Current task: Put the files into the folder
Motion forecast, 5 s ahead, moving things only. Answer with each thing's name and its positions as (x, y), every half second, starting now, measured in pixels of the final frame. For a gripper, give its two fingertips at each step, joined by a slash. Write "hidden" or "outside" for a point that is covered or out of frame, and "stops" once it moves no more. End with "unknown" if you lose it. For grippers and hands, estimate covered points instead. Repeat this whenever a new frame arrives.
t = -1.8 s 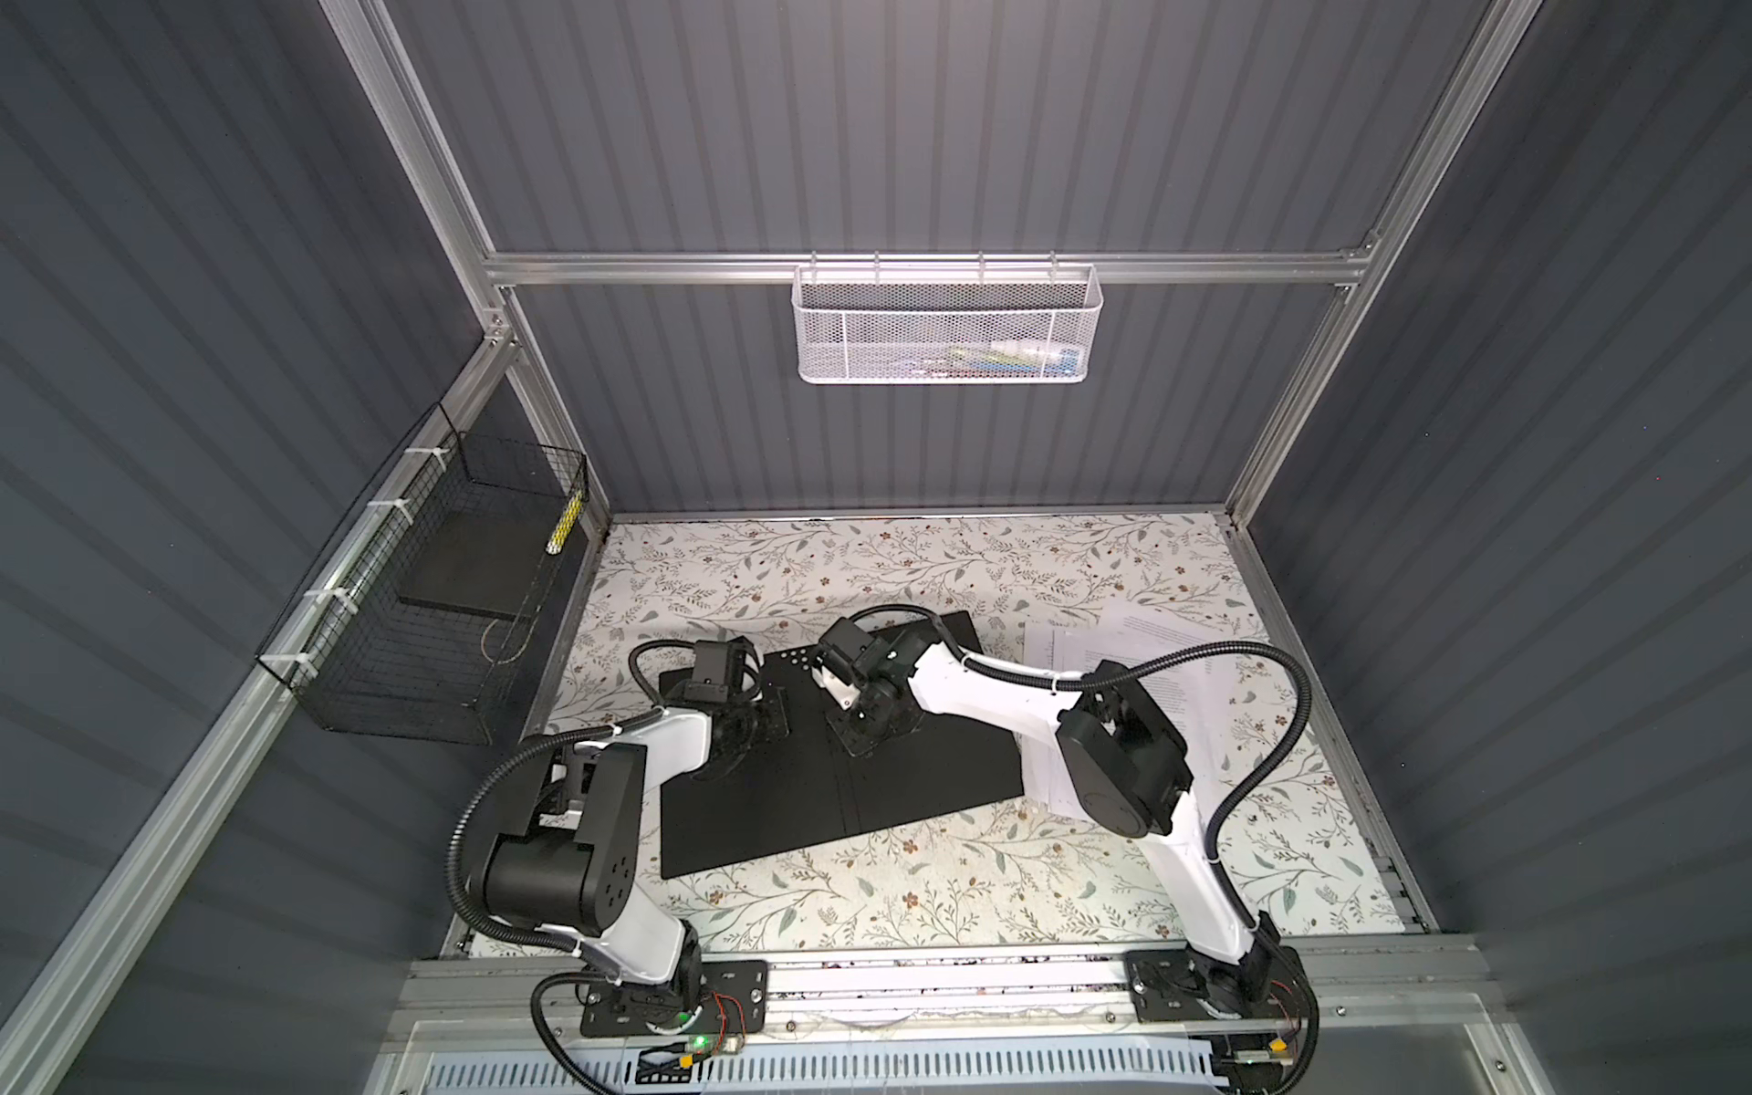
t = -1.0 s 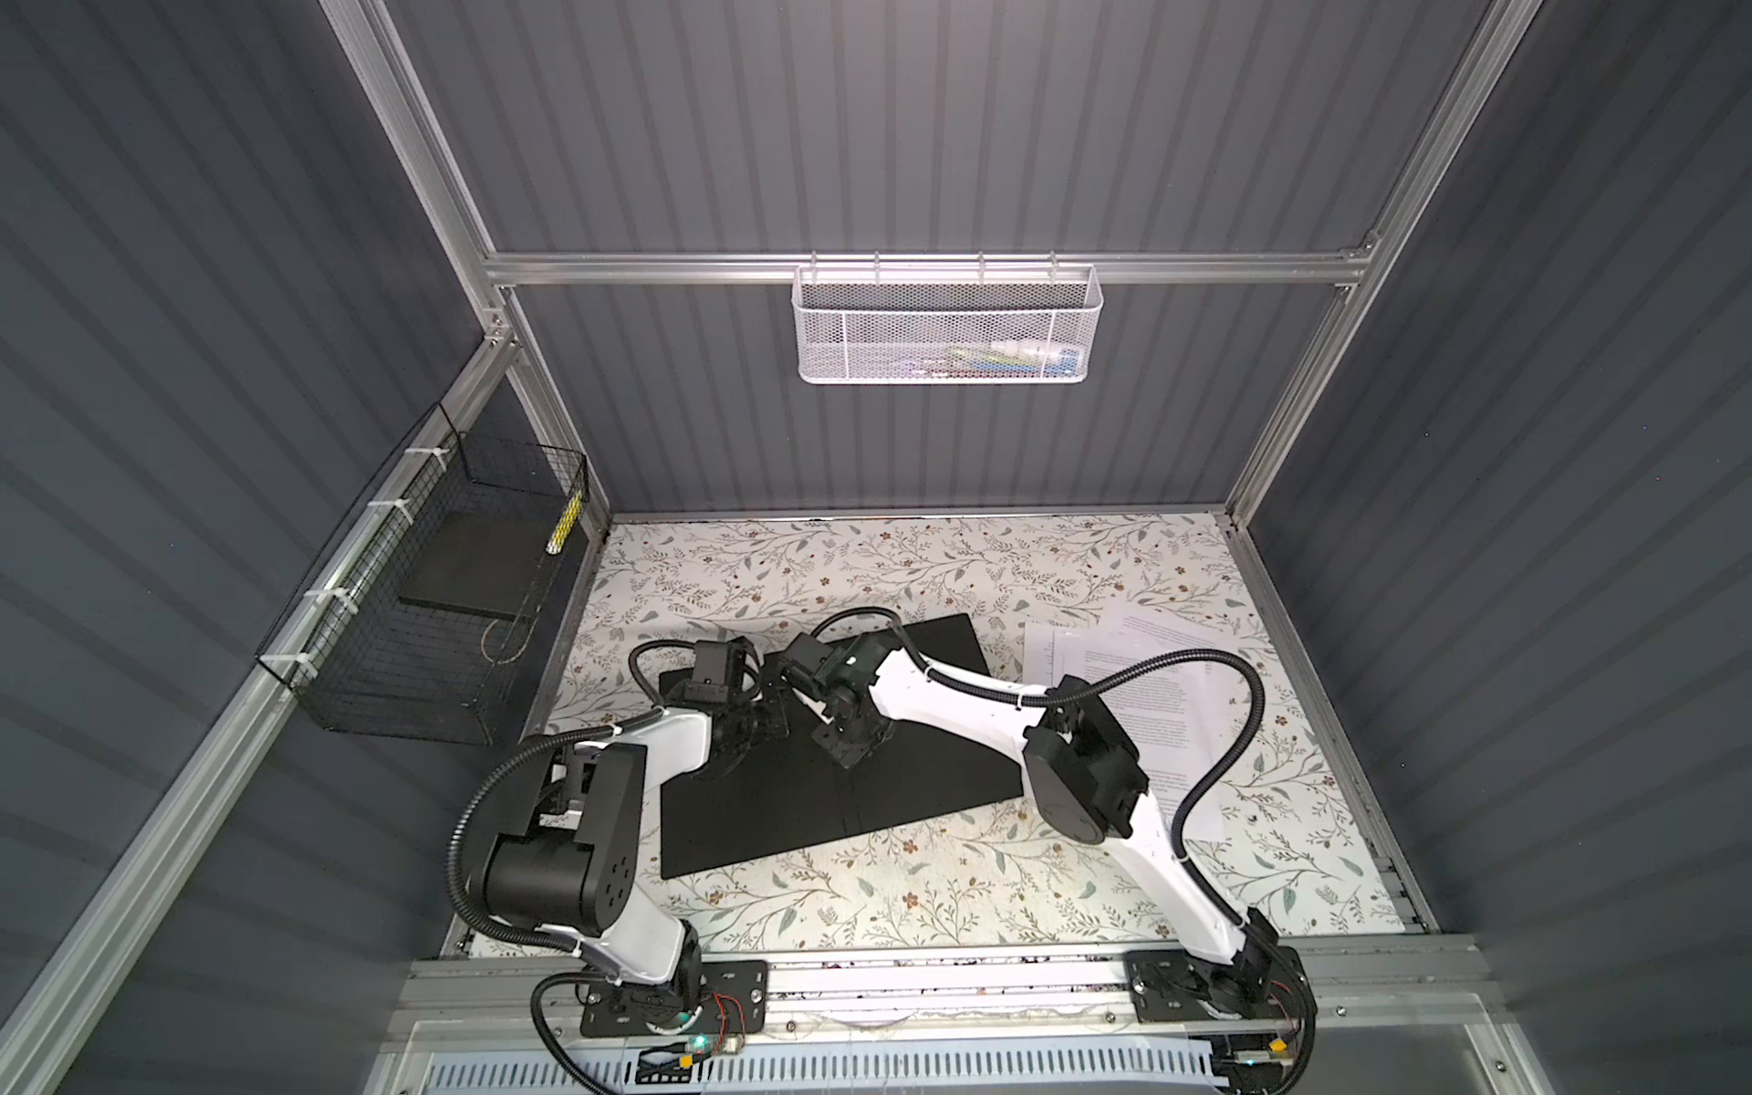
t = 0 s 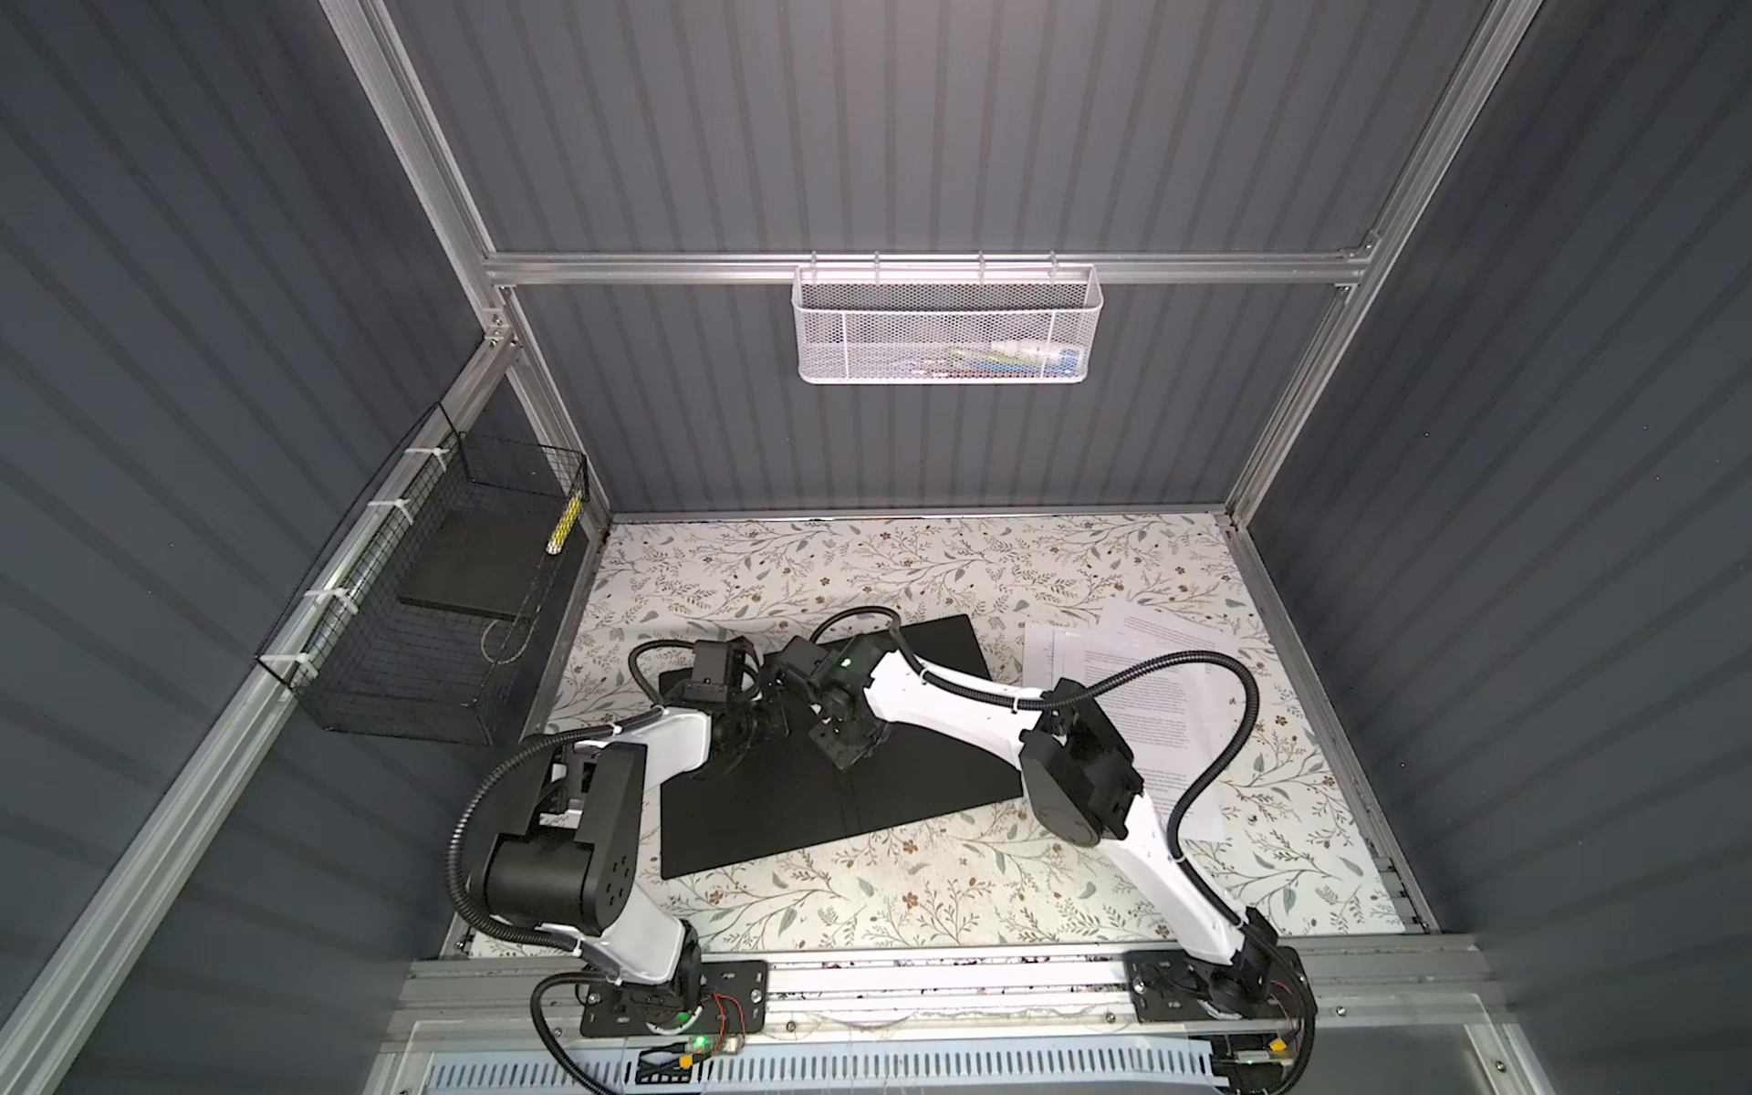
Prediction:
black folder: (832, 739) (833, 740) (834, 741) (835, 742) (835, 742) (835, 742) (835, 742) (835, 742) (822, 746) (803, 751) (797, 753)
robot's left gripper: (788, 721)/(789, 720) (788, 721)/(789, 720) (788, 721)/(790, 720) (789, 721)/(790, 721) (789, 721)/(790, 721) (786, 723)/(788, 723) (749, 730)/(795, 710) (732, 737)/(790, 711) (735, 719)/(793, 694) (728, 699)/(789, 678) (784, 611)/(850, 598)
robot's right gripper: (855, 748)/(857, 747) (856, 747)/(857, 746) (858, 743)/(860, 742) (854, 727)/(855, 726) (885, 711)/(892, 707) (897, 723)/(923, 716) (967, 652)/(1002, 652) (965, 680)/(1000, 680) (954, 695)/(988, 696) (935, 722)/(971, 725) (1000, 637)/(1036, 639)

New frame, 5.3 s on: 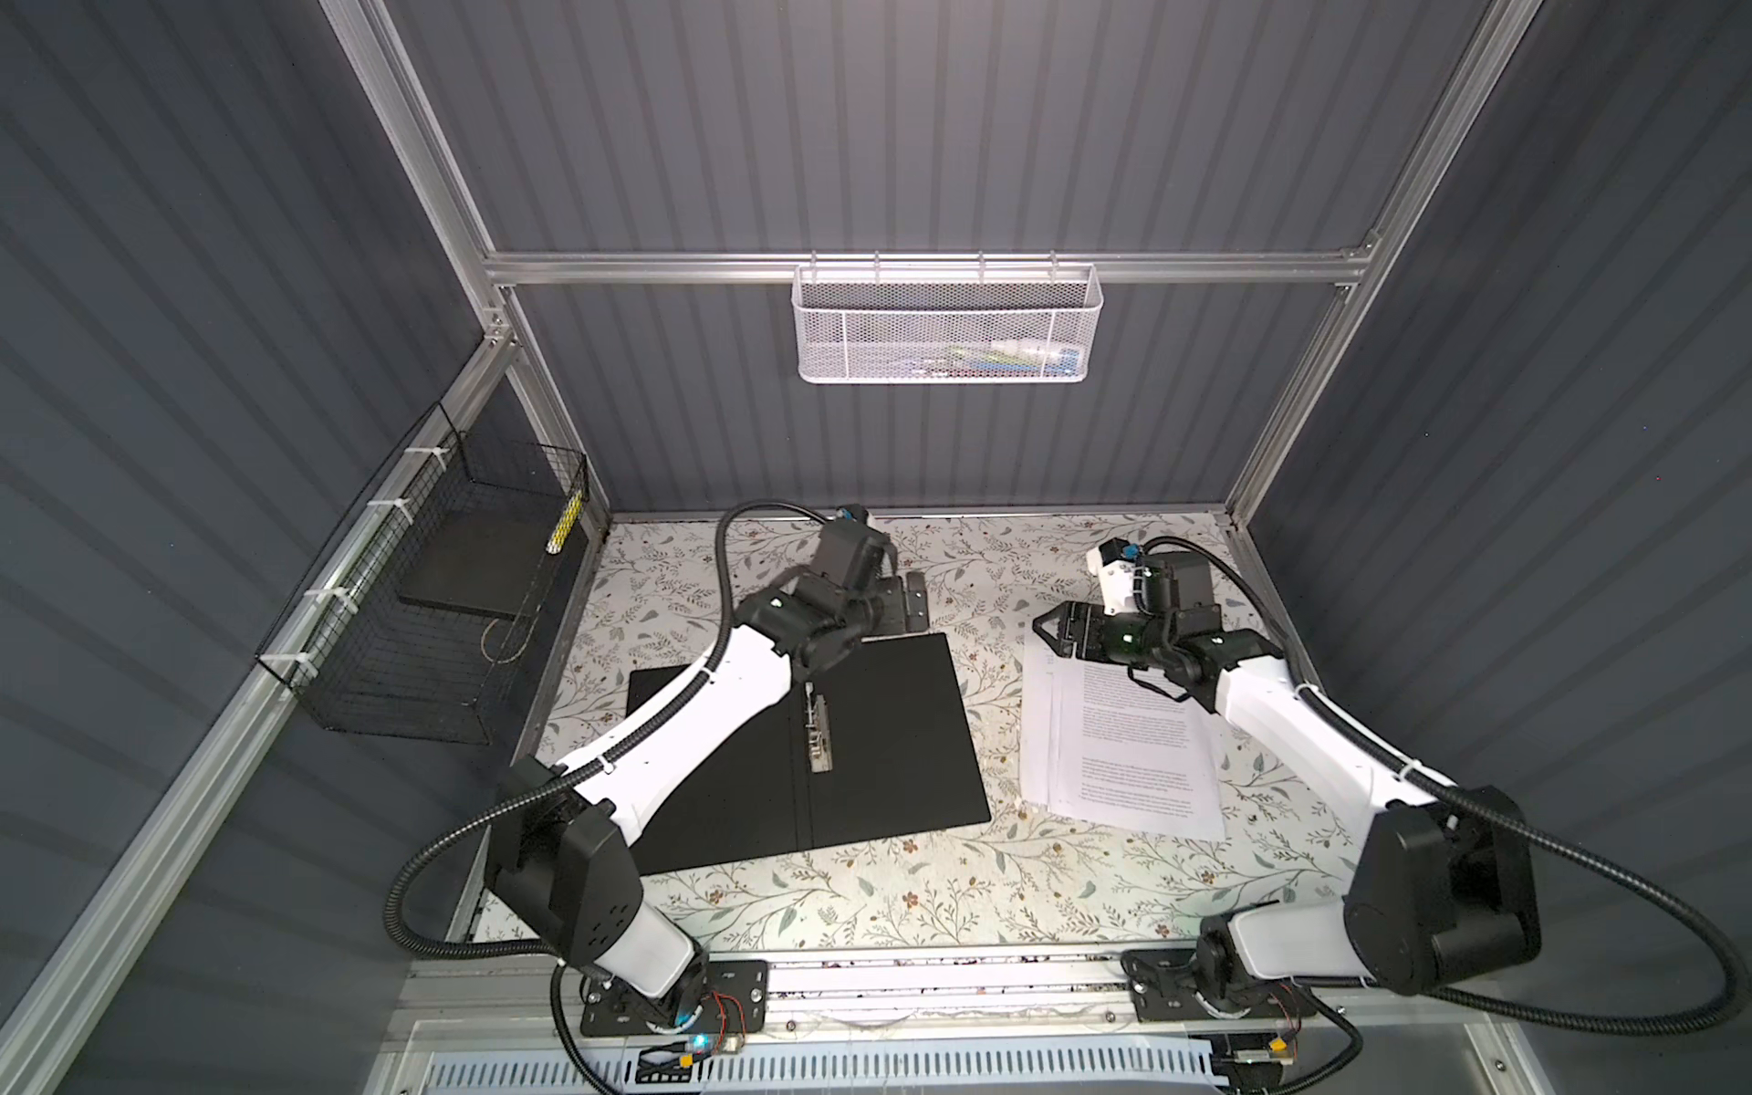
robot's left gripper: (858, 603)/(927, 597) (929, 630)/(995, 633) (947, 637)/(1009, 641) (972, 635)/(1033, 643) (985, 671)/(1043, 678) (997, 683)/(1054, 690) (1007, 683)/(1063, 690) (1024, 687)/(1079, 694) stops
robot's right gripper: (1035, 625)/(1072, 631) (1111, 663)/(1153, 680) (1127, 667)/(1162, 685) (1148, 657)/(1196, 675) (1181, 671)/(1242, 707) (1198, 664)/(1248, 708) (1212, 647)/(1256, 692) (1201, 653)/(1242, 699) (1191, 657)/(1227, 704) (1211, 645)/(1254, 692) (1209, 662)/(1254, 708)

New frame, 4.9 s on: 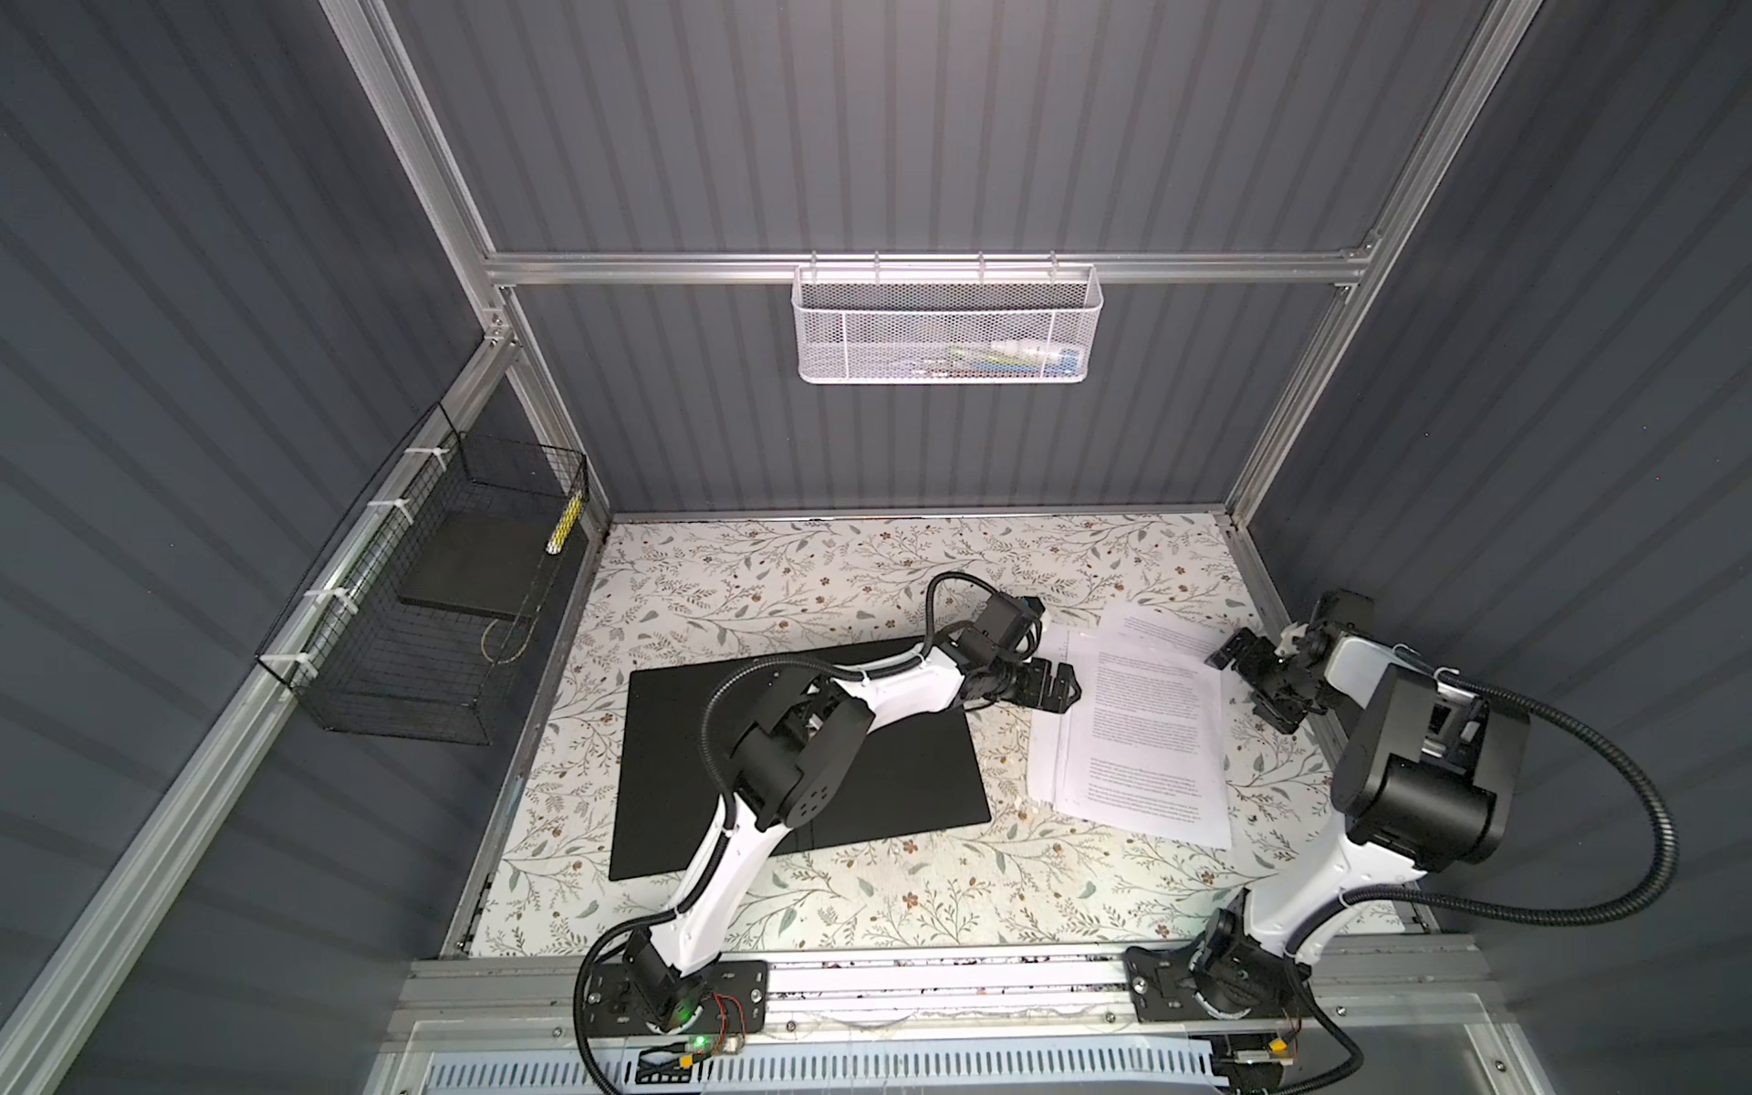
robot's right gripper: (1208, 662)/(1253, 708) (1218, 668)/(1267, 712) (1209, 667)/(1253, 706) (1185, 665)/(1224, 705) (1200, 659)/(1249, 701) (1226, 663)/(1277, 706) (1214, 668)/(1259, 710) (1196, 669)/(1237, 712) (1176, 674)/(1215, 717) (1208, 674)/(1260, 718) (1205, 665)/(1252, 706)

